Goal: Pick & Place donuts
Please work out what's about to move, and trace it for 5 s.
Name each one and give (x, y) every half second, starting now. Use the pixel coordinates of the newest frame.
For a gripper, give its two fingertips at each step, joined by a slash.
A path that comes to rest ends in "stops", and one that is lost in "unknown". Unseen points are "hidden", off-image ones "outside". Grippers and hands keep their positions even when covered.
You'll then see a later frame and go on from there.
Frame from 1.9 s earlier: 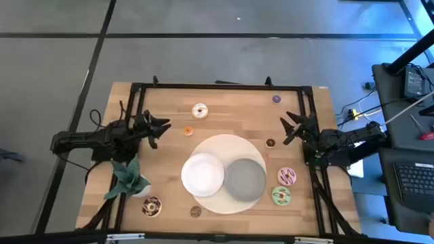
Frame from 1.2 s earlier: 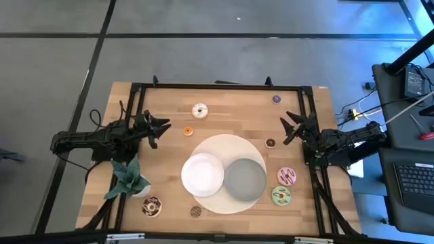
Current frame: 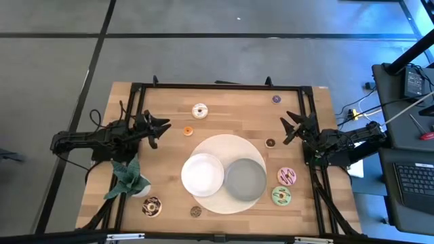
robot's right gripper: (281, 117)/(287, 112) (281, 117)/(287, 111) (278, 122)/(281, 117) (288, 108)/(292, 101) (266, 112)/(275, 104) (274, 158)/(285, 153) (288, 175)/(301, 173) (288, 176)/(297, 175) (289, 176)/(293, 175) (279, 177)/(281, 176) (259, 178)/(261, 178)

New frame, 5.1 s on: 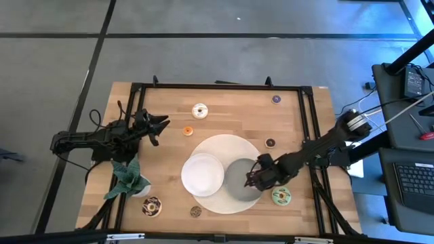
robot's right gripper: (258, 179)/(260, 179) (258, 182)/(261, 181) (259, 184)/(263, 184) (260, 183)/(266, 182) (261, 182)/(267, 181) (261, 182)/(267, 181) (260, 182)/(267, 181) (259, 182)/(269, 180) (269, 189)/(279, 186) (283, 193)/(295, 192) (284, 195)/(294, 195)

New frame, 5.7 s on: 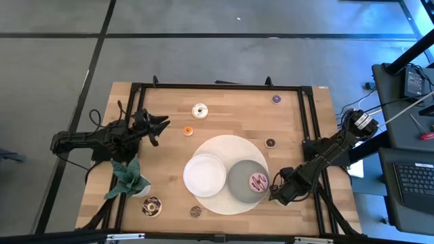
green iced donut: (281, 196) (267, 187) (250, 180) (238, 180) stops
robot's left gripper: (169, 117)/(170, 121) (169, 117)/(170, 121) (169, 117)/(170, 121) (169, 117)/(170, 121) (169, 117)/(170, 121) (169, 117)/(170, 121) (169, 117)/(170, 121) (169, 118)/(170, 122) (169, 116)/(170, 121) (185, 120)/(188, 125) (191, 120)/(195, 123)
robot's right gripper: (287, 196)/(291, 195) (280, 193)/(283, 193) (249, 172)/(251, 171) (243, 180)/(246, 179) (239, 180)/(242, 179) (239, 181)/(243, 179) (240, 181)/(246, 178) (249, 173)/(254, 168) (254, 158)/(257, 153) (263, 139)/(267, 134) (264, 136)/(267, 131)

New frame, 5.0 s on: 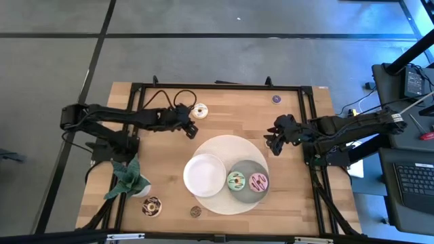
small orange donut: hidden (188, 131) (188, 131) hidden hidden (200, 146) (203, 155) hidden hidden hidden hidden
robot's left gripper: (191, 119)/(195, 122) (190, 118)/(196, 122) (183, 123)/(189, 125) (184, 130)/(189, 132) (186, 132)/(188, 132) (201, 148)/(201, 148) (202, 163)/(203, 164) (203, 171)/(204, 172) (204, 171)/(205, 173) (203, 169)/(206, 173) (201, 163)/(204, 167)

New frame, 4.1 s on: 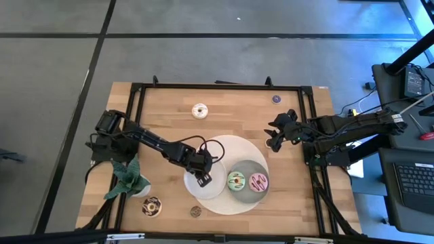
robot's left gripper: (204, 171)/(205, 173) (203, 169)/(206, 173) (202, 160)/(205, 163) (212, 145)/(215, 148) (213, 138)/(217, 143) (214, 152)/(215, 163) (206, 182)/(202, 193) (198, 196)/(196, 207) (198, 202)/(197, 210) (198, 207)/(197, 213) (197, 207)/(195, 213)

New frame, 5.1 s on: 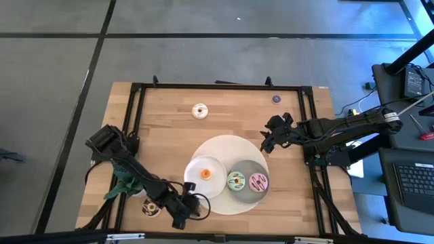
small brown sprinkled donut: (196, 211) (196, 212) (198, 204) (203, 189) (205, 185) stops
robot's left gripper: (197, 207)/(196, 212) (198, 209)/(197, 212) (196, 204)/(196, 206) (205, 183)/(205, 185) (206, 182)/(206, 183) (205, 181)/(205, 182) (206, 182)/(207, 183) (206, 183)/(206, 184) (205, 181)/(207, 186) (207, 179)/(209, 184) (213, 145)/(216, 151)

